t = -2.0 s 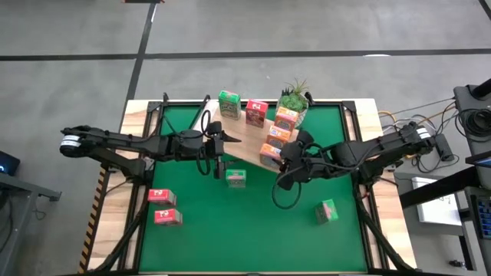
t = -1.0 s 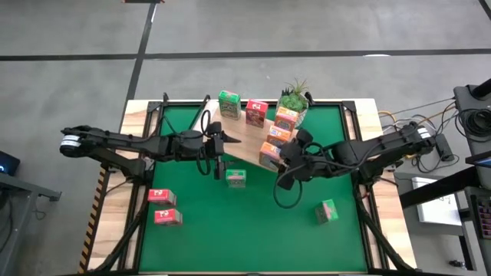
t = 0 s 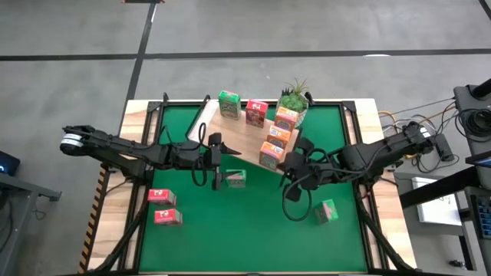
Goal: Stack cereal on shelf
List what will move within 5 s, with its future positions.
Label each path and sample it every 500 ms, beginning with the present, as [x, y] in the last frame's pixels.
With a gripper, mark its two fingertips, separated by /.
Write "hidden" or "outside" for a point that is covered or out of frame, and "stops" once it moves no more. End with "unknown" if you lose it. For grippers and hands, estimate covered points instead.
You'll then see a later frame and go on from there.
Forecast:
robot's left gripper: [241, 155]/[242, 171] [241, 155]/[242, 171] [241, 155]/[241, 171] [241, 155]/[241, 171] [241, 155]/[241, 171] [241, 159]/[241, 175] [233, 181]/[230, 196] [235, 171]/[235, 186] [236, 166]/[237, 180] [238, 172]/[237, 183] [237, 173]/[237, 182]
robot's right gripper: [277, 167]/[277, 166] [277, 164]/[277, 164] [278, 163]/[278, 163] [278, 160]/[278, 160] [277, 163]/[277, 163] [279, 179]/[279, 179] [281, 188]/[281, 188] stops

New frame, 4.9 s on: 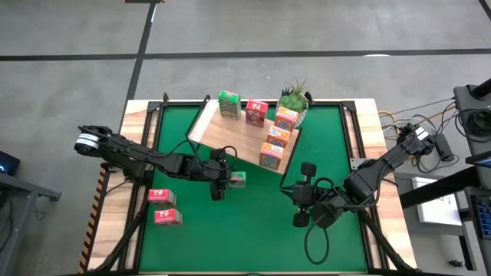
green cereal box: [236, 179] [234, 185] [223, 166] [219, 130] [221, 124] [221, 121] stops
robot's left gripper: [237, 173]/[237, 181] [236, 179]/[234, 187] [222, 162]/[218, 170] [219, 124]/[217, 133] [221, 113]/[221, 122] [222, 113]/[222, 122] [222, 111]/[221, 122] [219, 114]/[219, 127] [216, 132]/[217, 141] [218, 127]/[218, 128] [214, 120]/[214, 121]

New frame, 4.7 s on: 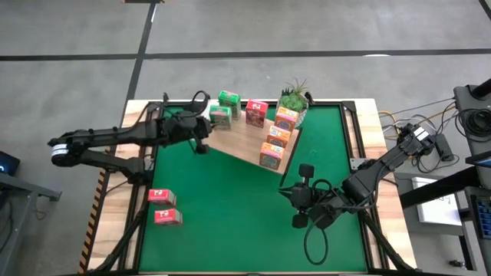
robot's left gripper: [216, 123]/[216, 124] [211, 120]/[212, 121] [203, 111]/[203, 112] [207, 108]/[207, 108] [211, 110]/[211, 110] [210, 110]/[210, 110] [214, 129]/[214, 129] [215, 172]/[215, 172] [220, 191]/[220, 191] stops
robot's right gripper: [279, 191]/[279, 191] [279, 191]/[279, 191] [279, 191]/[279, 191] [279, 191]/[279, 191] [279, 191]/[279, 191] [279, 191]/[279, 191] [279, 191]/[279, 191] [276, 195]/[276, 195] [278, 218]/[278, 218] [321, 218]/[321, 218] [329, 211]/[330, 210]

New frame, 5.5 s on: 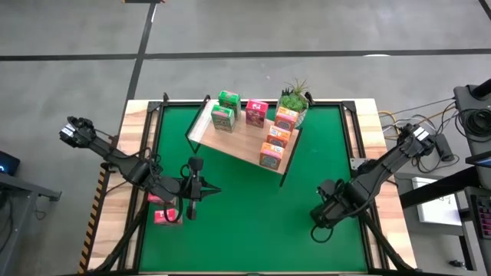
green cereal box: hidden hidden hidden hidden hidden hidden hidden [269, 213] [262, 208] [253, 202] [242, 193]
robot's left gripper: [221, 191]/[221, 191] [221, 191]/[221, 191] [221, 190]/[221, 190] [221, 189]/[221, 189] [221, 189]/[221, 189] [221, 189]/[221, 189] [220, 188]/[220, 188] [210, 180]/[210, 180] [204, 175]/[204, 175] [201, 172]/[201, 172] [200, 170]/[200, 170]
robot's right gripper: [325, 214]/[337, 207] [325, 215]/[337, 208] [322, 214]/[334, 207] [322, 214]/[334, 207] [323, 211]/[333, 205] [322, 212]/[331, 207] [309, 216]/[315, 209] [279, 218]/[281, 208] [262, 208]/[263, 197] [252, 201]/[253, 190] [237, 194]/[238, 184]

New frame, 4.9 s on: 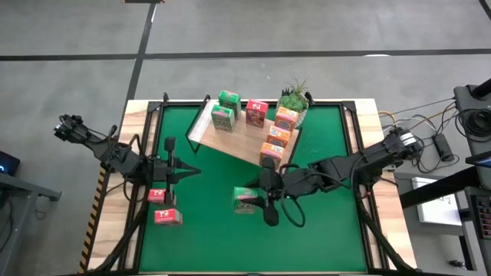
green cereal box: [245, 200] [227, 165] [221, 143] [217, 134] stops
robot's left gripper: [200, 171]/[200, 171] [195, 167]/[195, 167] [192, 164]/[192, 164] [193, 165]/[193, 165] [193, 165]/[193, 165] [194, 164]/[194, 164] [195, 142]/[195, 142] [200, 130]/[200, 130] [205, 128]/[205, 128] [204, 128]/[204, 128] [205, 137]/[205, 137]
robot's right gripper: [241, 198]/[241, 188] [221, 168]/[223, 159] [212, 139]/[215, 132] [208, 132]/[211, 125] [209, 131]/[212, 123] [208, 132]/[213, 121] [215, 131]/[219, 119] [235, 138]/[236, 134] [243, 157]/[243, 157] [240, 157]/[240, 157] [233, 133]/[233, 133]

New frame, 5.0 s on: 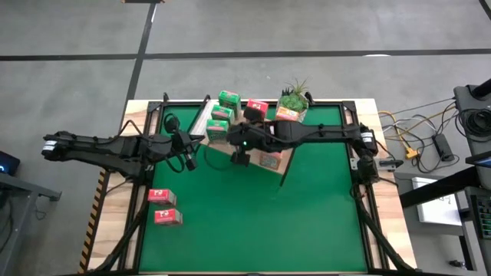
robot's left gripper: [205, 137]/[205, 137] [210, 141]/[210, 141] [209, 138]/[209, 138] [209, 138]/[209, 138] [208, 145]/[208, 145] [200, 183]/[200, 183] [166, 203]/[166, 207] [159, 191]/[159, 206] [160, 189]/[160, 204] [160, 192]/[161, 202] [162, 195]/[162, 204]
robot's right gripper: [233, 133]/[233, 133] [230, 132]/[230, 132] [228, 135]/[228, 135] [226, 137]/[226, 137] [233, 141]/[233, 140] [246, 174]/[246, 173] [251, 186]/[251, 186] stops

